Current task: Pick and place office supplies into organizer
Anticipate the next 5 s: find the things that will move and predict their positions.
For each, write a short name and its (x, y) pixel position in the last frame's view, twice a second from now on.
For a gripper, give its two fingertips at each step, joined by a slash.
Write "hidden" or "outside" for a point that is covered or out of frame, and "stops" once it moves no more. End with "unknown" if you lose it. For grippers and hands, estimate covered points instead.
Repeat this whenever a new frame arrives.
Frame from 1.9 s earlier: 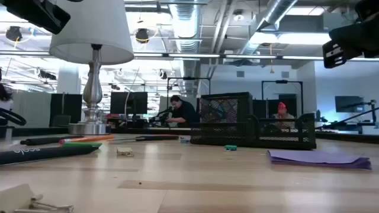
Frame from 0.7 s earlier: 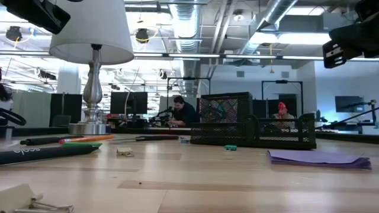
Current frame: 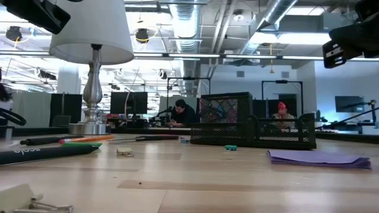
robot's right gripper: (332, 36)/(331, 36) (332, 36)/(331, 36) (332, 36)/(332, 37) (332, 36)/(331, 36) (332, 36)/(331, 36) (332, 36)/(331, 36) (332, 36)/(331, 36) (332, 27)/(331, 27) (328, 25)/(328, 25) (322, 35)/(312, 41) (330, 29)/(313, 39)

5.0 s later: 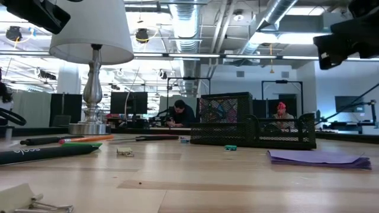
red and black scissors: (149, 138) (149, 138) (149, 138) (149, 138) (149, 138) (149, 138) (149, 138) (153, 138) (158, 138) stops
robot's left gripper: (59, 29)/(59, 29) (59, 29)/(59, 29) (63, 27)/(63, 27) outside (134, 42)/(134, 41) (139, 89)/(139, 89) (160, 115)/(161, 115) (158, 134)/(159, 134) (156, 134)/(158, 135) (155, 134)/(157, 135) (157, 130)/(159, 131)
robot's right gripper: (330, 29)/(313, 39) (314, 39)/(302, 47) (312, 42)/(301, 49) (313, 17)/(299, 27) (311, 1)/(298, 12) (296, 23)/(286, 31) (281, 38)/(275, 45) stops

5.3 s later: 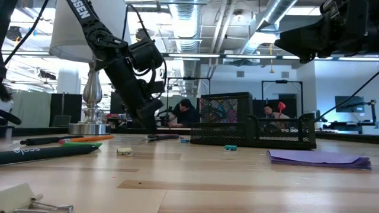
red and black scissors: (160, 138) (160, 138) (156, 137) (149, 131) (159, 86) (197, 37) (231, 64) (248, 91) stops
robot's left gripper: (153, 132)/(156, 133) (152, 136)/(156, 138) (153, 136)/(156, 138) (155, 135)/(156, 135) (172, 76)/(172, 76) outside (226, 22)/(227, 22) (231, 17)/(231, 17) outside outside outside
robot's right gripper: (280, 37)/(274, 44) (280, 38)/(274, 44) (280, 37)/(274, 44) (280, 37)/(274, 44) (280, 37)/(274, 44) (280, 37)/(274, 43) (280, 36)/(274, 43) (281, 41)/(275, 49) outside outside/(377, 16) outside/(375, 32)

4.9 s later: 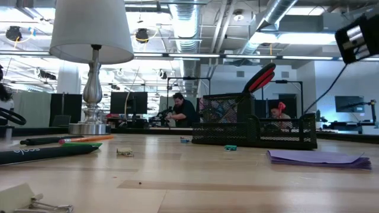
orange pencil: (86, 140) (86, 140) (86, 140) (86, 140) (86, 140) (84, 139) (89, 139) (86, 139) (105, 136) (155, 133) (155, 140)
black pen: (51, 140) (51, 140) (51, 140) (51, 140) (51, 140) (51, 140) (51, 140) (36, 138) stops
robot's left gripper: outside outside (136, 39)/(138, 33) (117, 92)/(123, 91) (102, 125)/(109, 127) (87, 140)/(96, 142) (91, 144)/(99, 145) (99, 144)/(99, 144) (118, 130)/(118, 130) (157, 61)/(157, 60) (140, 104)/(141, 103)
robot's right gripper: outside/(378, 22) (361, 22)/(316, 40) (296, 18)/(273, 33) (268, 37)/(254, 47) (268, 37)/(254, 47) (267, 37)/(254, 47) (265, 31)/(252, 42) (265, 31)/(252, 42) (264, 30)/(251, 41) (259, 19)/(247, 30) (259, 16)/(245, 28)

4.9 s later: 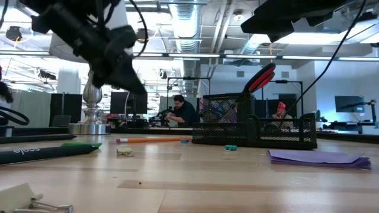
orange pencil: (155, 140) (155, 140) (155, 140) (155, 140) (155, 140) (156, 140) (164, 127) (169, 70) (176, 26) (168, 34) (189, 58)
robot's left gripper: (144, 93)/(145, 93) (116, 127)/(120, 126) (113, 134)/(117, 135) (112, 140)/(117, 142) (112, 143)/(116, 144) (121, 141)/(121, 141) (130, 125)/(130, 125) (135, 69)/(135, 69) (141, 24)/(141, 24) (128, 23)/(128, 23) (153, 35)/(153, 35)
robot's right gripper: (259, 15)/(246, 28) (259, 15)/(245, 28) (259, 16)/(245, 28) (259, 15)/(245, 28) (259, 15)/(245, 28) (259, 16)/(245, 28) (259, 16)/(245, 28) (255, 16)/(243, 27) outside outside outside

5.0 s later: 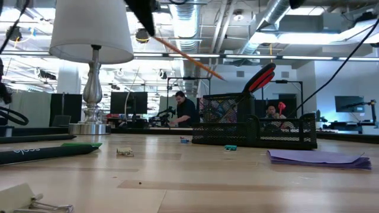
orange pencil: (189, 58) (195, 66) (201, 70) (201, 70) (201, 73) (201, 80) (201, 87) (201, 87) (202, 84) (204, 86) (206, 89)
robot's left gripper: (153, 35)/(153, 35) (166, 36)/(166, 36) (168, 43)/(168, 43) (168, 41)/(168, 41) (167, 39)/(167, 39) (168, 50)/(168, 50) (169, 61)/(169, 61) (169, 63)/(169, 63) (172, 55)/(172, 55) (173, 52)/(173, 52) (180, 55)/(180, 55)
robot's right gripper: outside outside/(269, 0) outside/(270, 3) outside/(270, 3) outside/(270, 3) outside/(269, 4) outside/(269, 4) outside/(269, 4) outside/(269, 4) outside/(271, 8) outside/(271, 8)

